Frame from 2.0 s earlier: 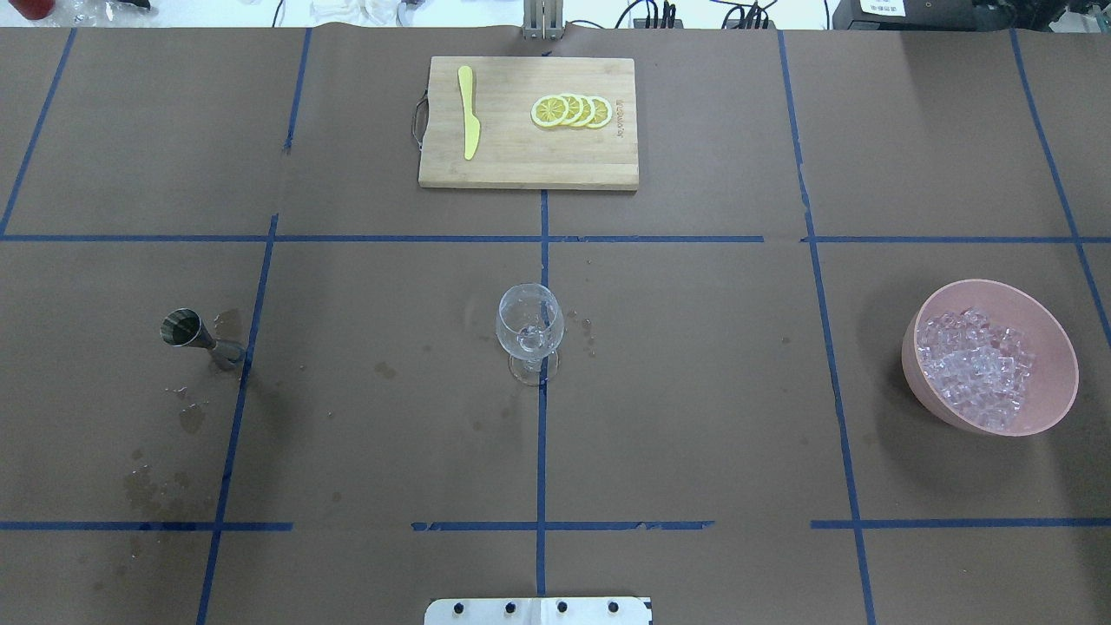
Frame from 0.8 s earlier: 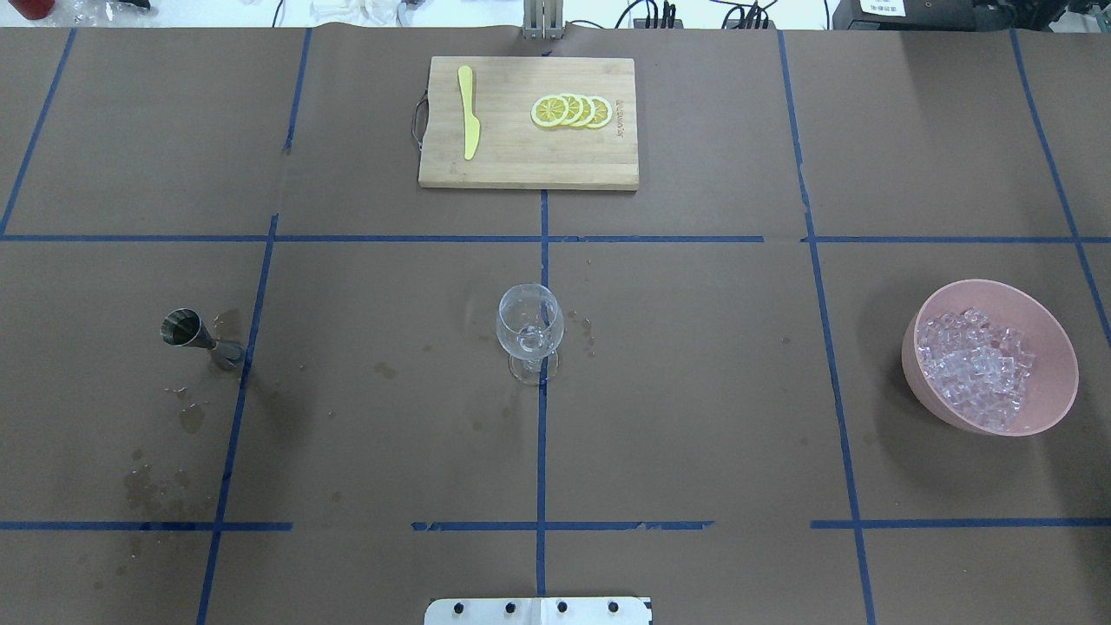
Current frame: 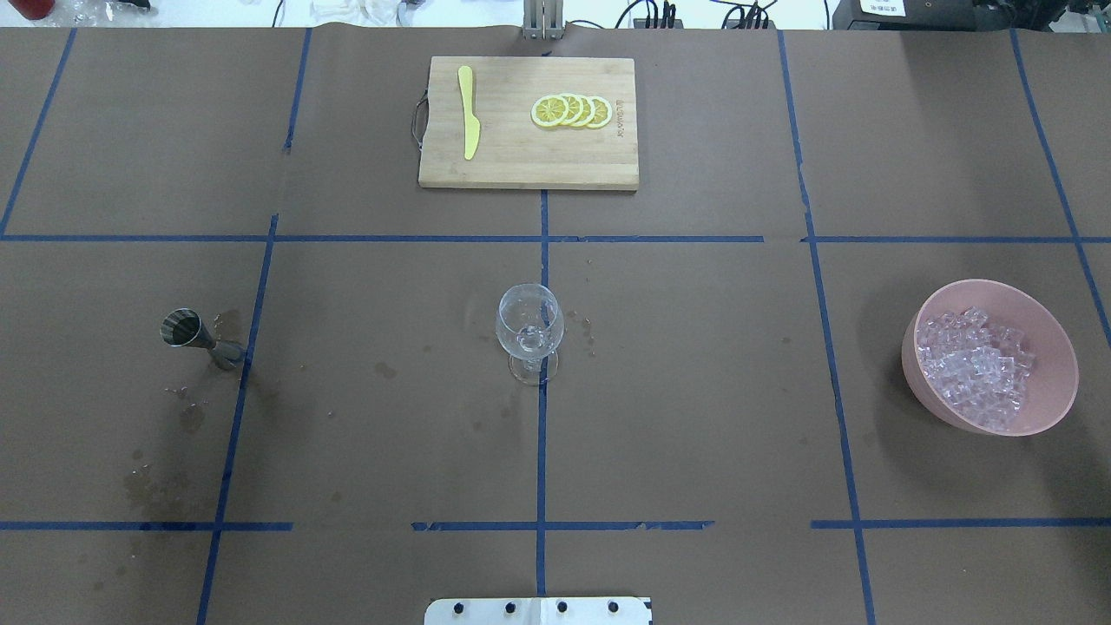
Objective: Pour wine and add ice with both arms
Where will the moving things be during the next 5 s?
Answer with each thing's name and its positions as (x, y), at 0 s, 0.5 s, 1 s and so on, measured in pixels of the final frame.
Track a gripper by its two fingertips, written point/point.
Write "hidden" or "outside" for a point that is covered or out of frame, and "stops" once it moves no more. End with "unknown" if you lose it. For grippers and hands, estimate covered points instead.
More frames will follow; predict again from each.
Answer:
robot's left gripper: outside outside outside/(45, 197) (84, 220)/(151, 238) (119, 273)/(189, 286) (139, 308)/(208, 318) (166, 326)/(231, 335) (191, 335)/(232, 340) (196, 332)/(224, 335) (195, 332)/(223, 335) (197, 329)/(215, 331)

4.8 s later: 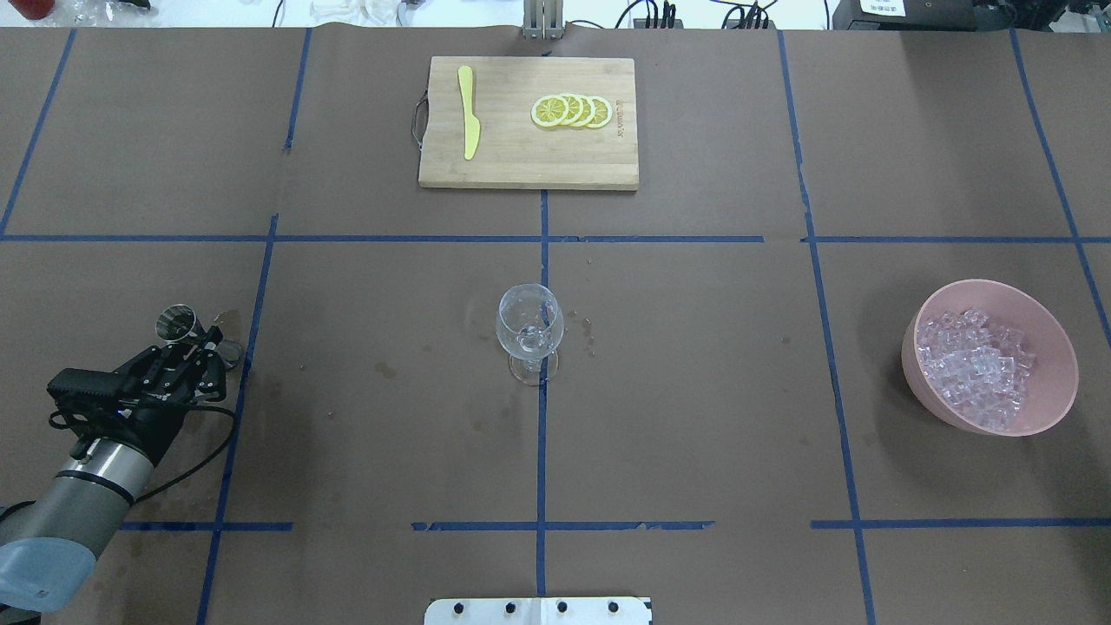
steel jigger: (198, 337) (193, 331) (210, 320) (231, 308) (277, 295) (338, 282) (396, 274) (434, 271) (445, 273) stops
robot's left gripper: (195, 330)/(220, 333) (196, 326)/(214, 328) (197, 316)/(215, 321) (223, 299)/(241, 306) (281, 287)/(299, 295) (343, 274)/(361, 281) (388, 257)/(406, 266) (436, 264)/(453, 274) (451, 262)/(465, 274) (448, 259)/(459, 272) (446, 254)/(454, 267)

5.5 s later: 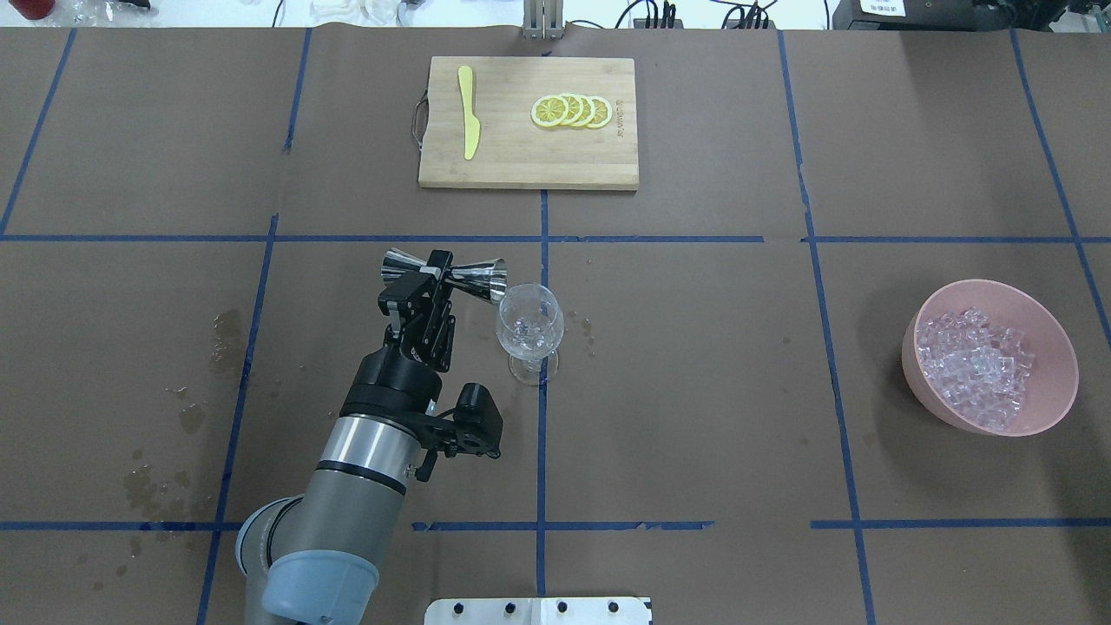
steel jigger: (444, 274) (452, 280) (461, 288) (440, 279) (418, 285) (303, 308) (187, 320) (139, 329) (127, 336) (131, 335) (150, 336)
robot's left gripper: (446, 252)/(451, 265) (460, 258)/(462, 270) (467, 265)/(467, 276) (437, 250)/(445, 262) (417, 259)/(431, 272) (313, 282)/(331, 296) (177, 301)/(196, 315) (150, 318)/(166, 329) (143, 332)/(158, 339) (145, 328)/(159, 334) (166, 331)/(180, 336)

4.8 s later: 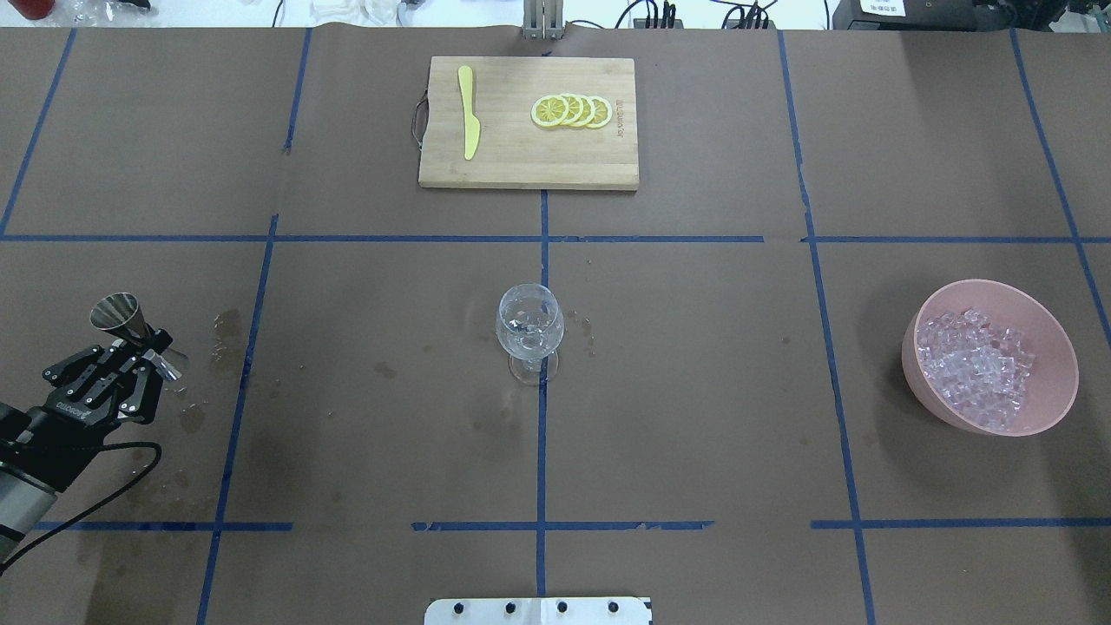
steel jigger: (137, 335) (165, 337) (177, 338) (186, 339) (192, 340) (196, 340) (202, 342) stops
robot's left gripper: (155, 329)/(169, 335) (177, 332)/(192, 337) (186, 336)/(201, 340) (194, 335)/(208, 339) (198, 335)/(212, 340) (202, 336)/(216, 341) (208, 338)/(222, 342) (209, 338)/(224, 342) (202, 335)/(224, 341) (190, 333)/(229, 344) (151, 317)/(215, 329)

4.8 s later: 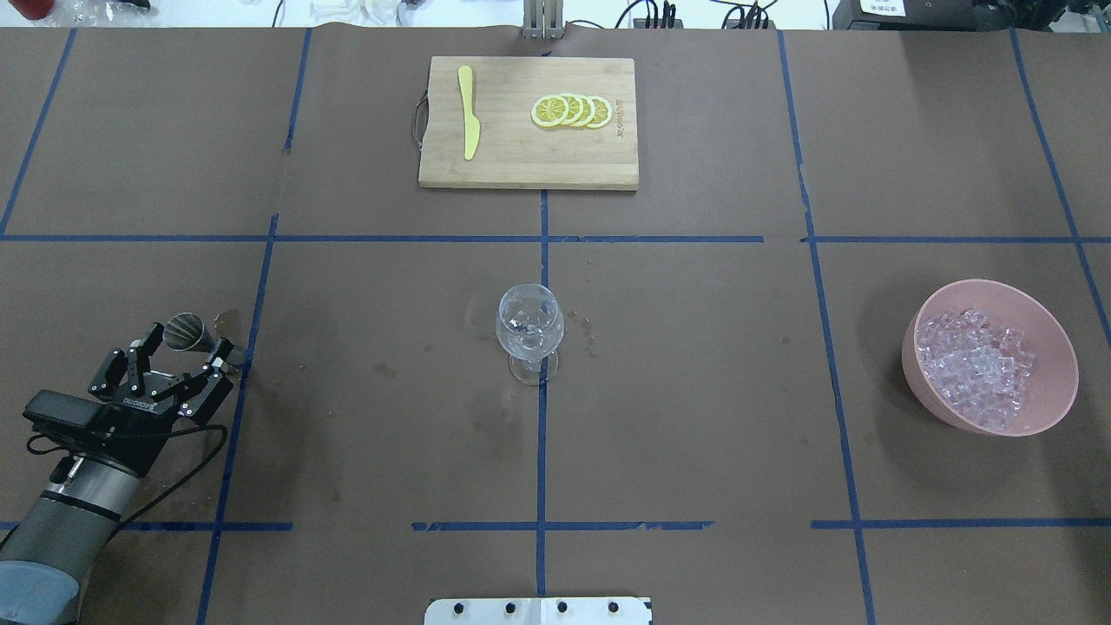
robot's left gripper: (166, 327)/(226, 341) (140, 300)/(205, 311) (98, 199)/(170, 218) (4, 81)/(87, 112) outside outside outside outside outside outside outside
robot's right gripper: outside outside outside outside outside outside outside outside (1109, 289)/outside (1014, 320)/(1083, 316) (982, 346)/(1038, 341)

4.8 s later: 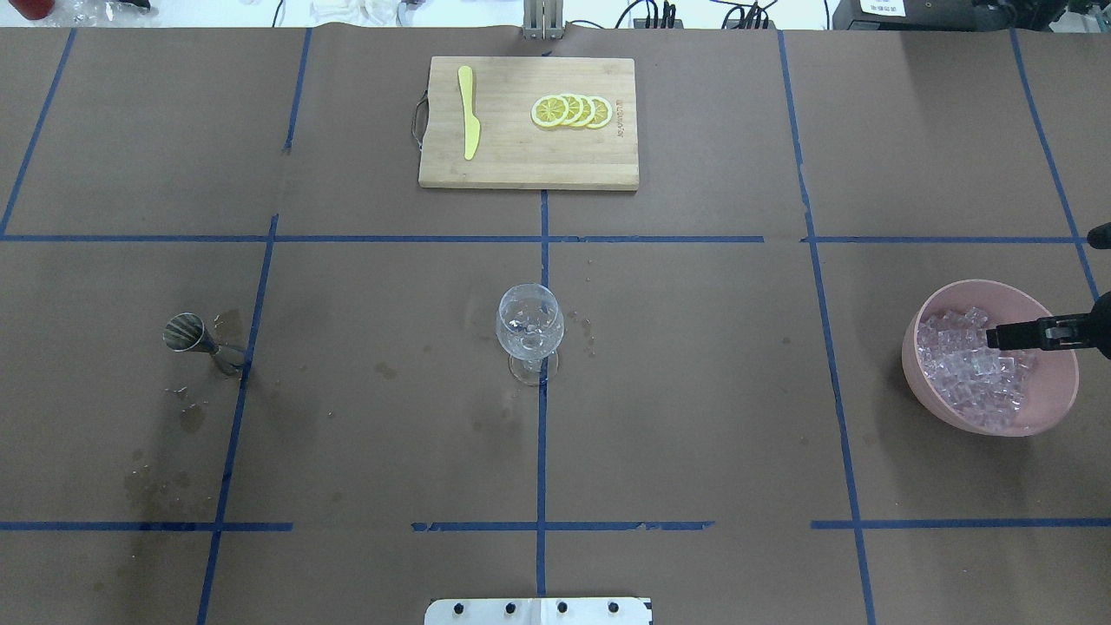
clear ice cube: (974, 370) (974, 370) (974, 370) (963, 361) (908, 314) hidden hidden hidden hidden hidden hidden
robot's right gripper: (992, 334)/(1054, 330) (977, 357)/(1029, 351) (978, 364)/(1016, 359) (980, 355)/(998, 352) (921, 298)/(941, 296) (799, 256)/(822, 255) (625, 258)/(650, 259) (541, 285)/(566, 286) (523, 293)/(548, 294) (501, 296)/(562, 297) (502, 281)/(589, 282)

